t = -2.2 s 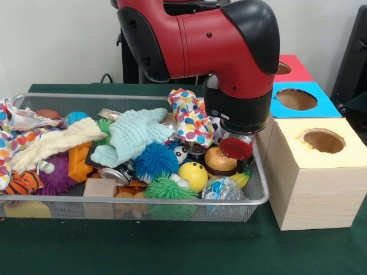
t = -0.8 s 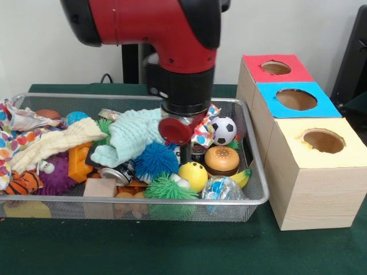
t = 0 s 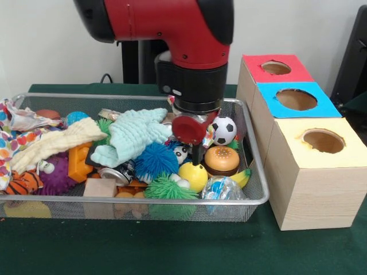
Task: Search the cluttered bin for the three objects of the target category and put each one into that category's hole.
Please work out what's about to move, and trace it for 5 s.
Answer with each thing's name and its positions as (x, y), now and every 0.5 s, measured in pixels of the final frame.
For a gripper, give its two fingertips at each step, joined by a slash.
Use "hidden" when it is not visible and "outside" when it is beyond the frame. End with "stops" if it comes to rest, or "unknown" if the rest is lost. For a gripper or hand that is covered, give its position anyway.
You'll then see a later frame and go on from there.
gripper: (190, 161)/(190, 161) (211, 166)/(211, 166) (216, 170)/(216, 170) (220, 174)/(220, 174) (225, 173)/(225, 173) (236, 166)/(236, 166) (233, 175)/(233, 175) (247, 175)/(247, 175) (281, 170)/(281, 170) (259, 175)/(259, 175) (217, 171)/(217, 171)

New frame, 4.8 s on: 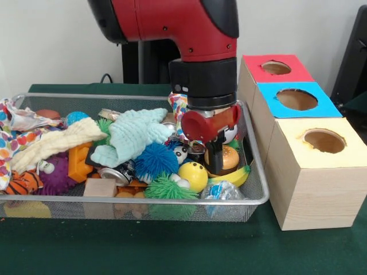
gripper: (219, 172)/(219, 172) (232, 158)/(232, 158) (286, 141)/(286, 141) (233, 149)/(233, 149) (220, 145)/(220, 145) (235, 142)/(235, 142) (213, 140)/(213, 140) (219, 141)/(219, 141) (252, 152)/(252, 152) (237, 159)/(237, 159) (228, 154)/(228, 154)

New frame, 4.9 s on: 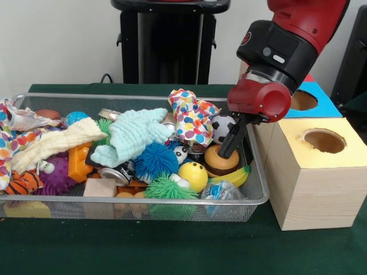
gripper: (227, 155)/(227, 155) (229, 148)/(229, 148) (228, 151)/(228, 151) (233, 161)/(233, 161) (235, 169)/(235, 169) (229, 173)/(229, 173) (225, 178)/(225, 178) (222, 183)/(222, 183) (231, 183)/(231, 183) (231, 179)/(231, 179) (196, 178)/(196, 178)

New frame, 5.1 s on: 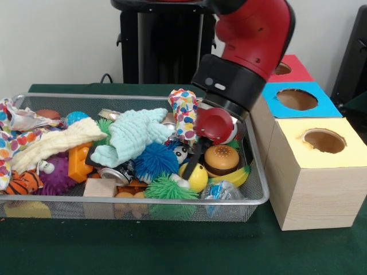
gripper: (188, 177)/(188, 177) (181, 176)/(181, 176) (183, 176)/(183, 176) (177, 178)/(177, 178) (186, 178)/(186, 178) (196, 178)/(196, 178) (197, 178)/(197, 178) (201, 178)/(201, 178) (219, 175)/(219, 175) (224, 175)/(224, 175) (237, 172)/(237, 172)

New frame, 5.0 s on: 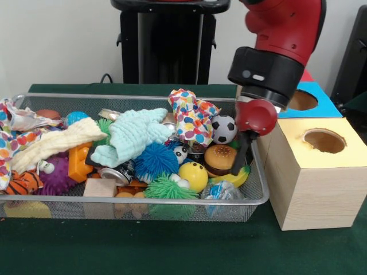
gripper: (237, 172)/(237, 172) (275, 164)/(275, 164) (282, 160)/(282, 160) (274, 163)/(274, 163) (250, 172)/(250, 172) (235, 176)/(235, 176) (241, 172)/(241, 175) (241, 171)/(242, 174) (248, 168)/(251, 172) (244, 167)/(248, 171) (251, 170)/(259, 173)

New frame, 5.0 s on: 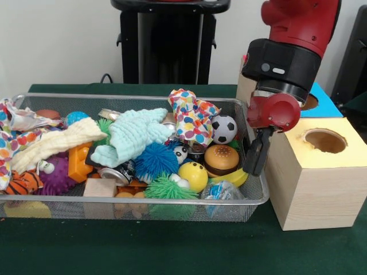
gripper: (251, 170)/(259, 173) (271, 170)/(284, 171) (288, 178)/(298, 181) (285, 187)/(289, 191) (281, 184)/(284, 189) (274, 173)/(275, 177) (271, 151)/(272, 153) (266, 150)/(266, 151) (265, 153)/(265, 154) (263, 162)/(265, 164) (259, 178)/(263, 181)

